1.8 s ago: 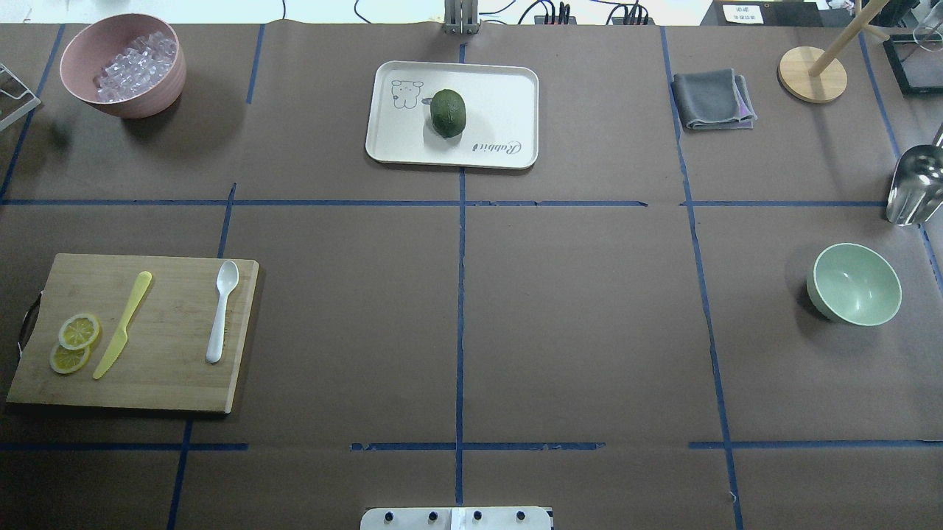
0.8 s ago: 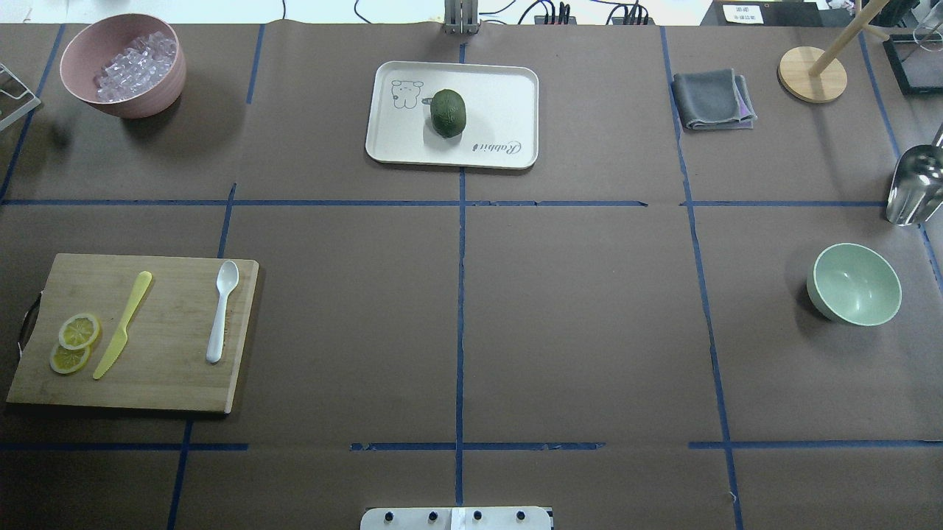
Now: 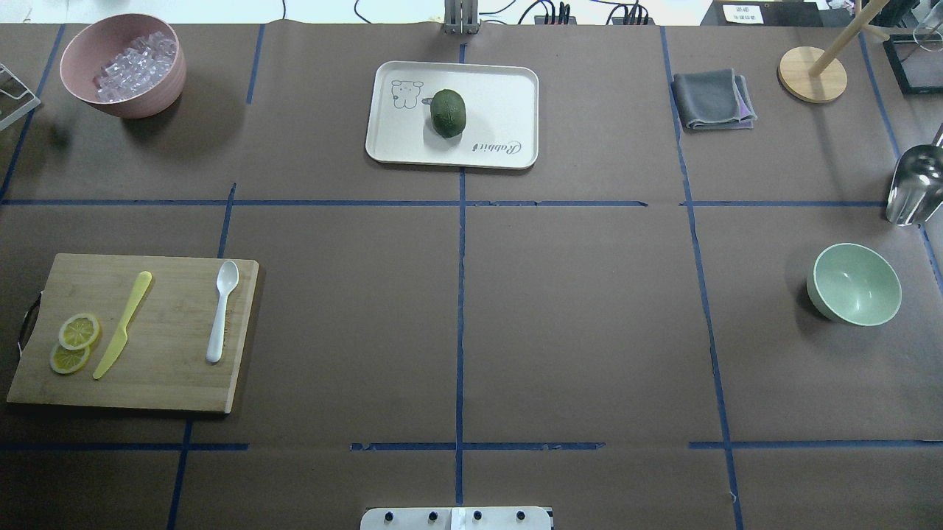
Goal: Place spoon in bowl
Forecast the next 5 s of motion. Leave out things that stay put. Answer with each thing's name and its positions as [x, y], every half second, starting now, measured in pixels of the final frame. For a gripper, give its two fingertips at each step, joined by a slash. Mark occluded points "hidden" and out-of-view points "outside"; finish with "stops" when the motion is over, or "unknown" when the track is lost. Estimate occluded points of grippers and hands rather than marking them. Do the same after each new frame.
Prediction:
light green bowl: [855, 284] [855, 284] [855, 284] [855, 284] [855, 284] [848, 284] [851, 241] [756, 202] [579, 235] [462, 283] [454, 290]
robot's right gripper: outside outside [898, 255]/outside [865, 278]/[914, 281] [867, 283]/[912, 286] [881, 286]/[889, 286] [888, 251]/[890, 251] [787, 216]/[789, 217] [611, 251]/[613, 252] [507, 294]/[509, 295] [493, 301]/[495, 302]

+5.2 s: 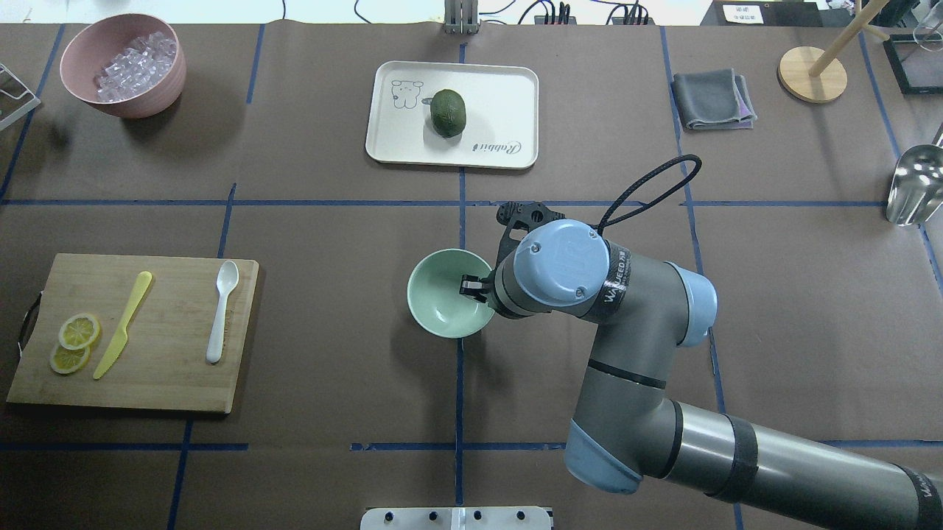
robot's left gripper: outside outside outside outside [32, 217]/[92, 218] [140, 270]/[200, 268] [182, 294]/[237, 293] [195, 295]/[245, 294] stops
robot's right gripper: [494, 303]/[496, 303] [486, 301]/[505, 305] [487, 269]/[540, 283] [558, 235]/[620, 243] [658, 208]/[720, 206] [813, 201]/[874, 187] [900, 217]/outside [910, 219]/outside stops

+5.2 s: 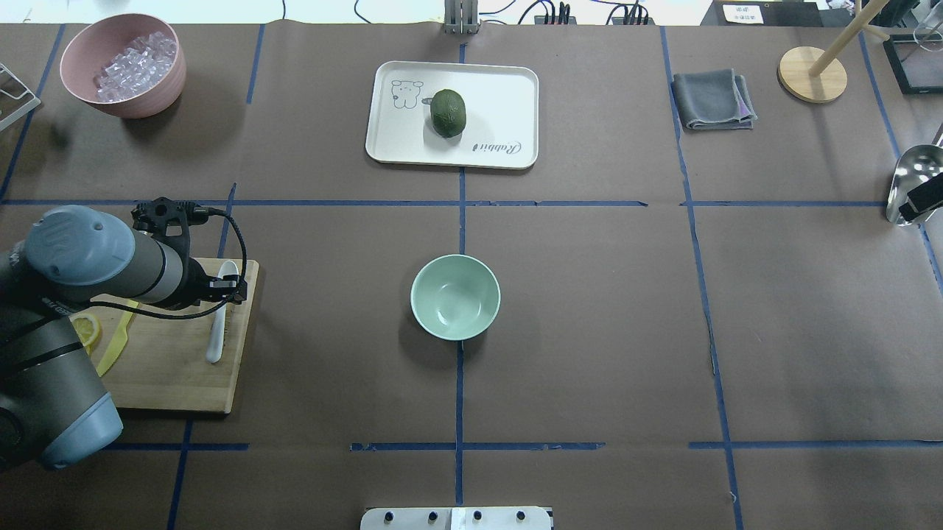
white plastic spoon: [221, 309] [221, 309] [221, 309] [222, 308] [225, 305] [228, 301] [275, 293] [382, 300] [445, 320] [456, 325] [461, 319]
robot's left gripper: [201, 299]/[239, 297] [201, 299]/[239, 298] [203, 300]/[238, 299] [207, 303]/[238, 302] [220, 311]/[230, 311] [218, 310]/[227, 309] [263, 285]/[272, 284] [390, 295]/[399, 291] [447, 320]/[456, 317] [451, 318]/[460, 315] [447, 313]/[468, 305]

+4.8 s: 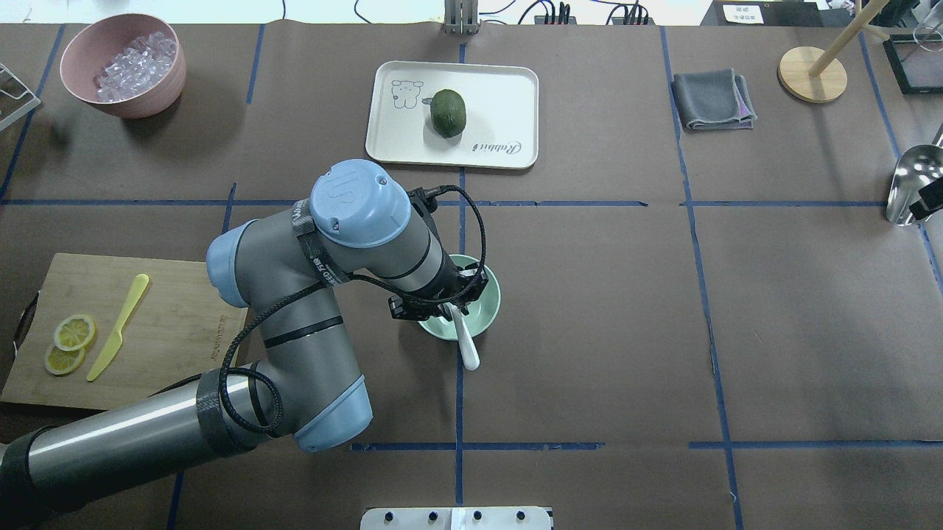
robot's left gripper: [452, 314]/[462, 310] [435, 312]/[477, 295] [359, 275]/[417, 257] [202, 221]/[265, 216] outside/[58, 198] outside outside outside stops
robot's right gripper: [919, 216]/outside [919, 216]/outside outside outside outside outside outside stops

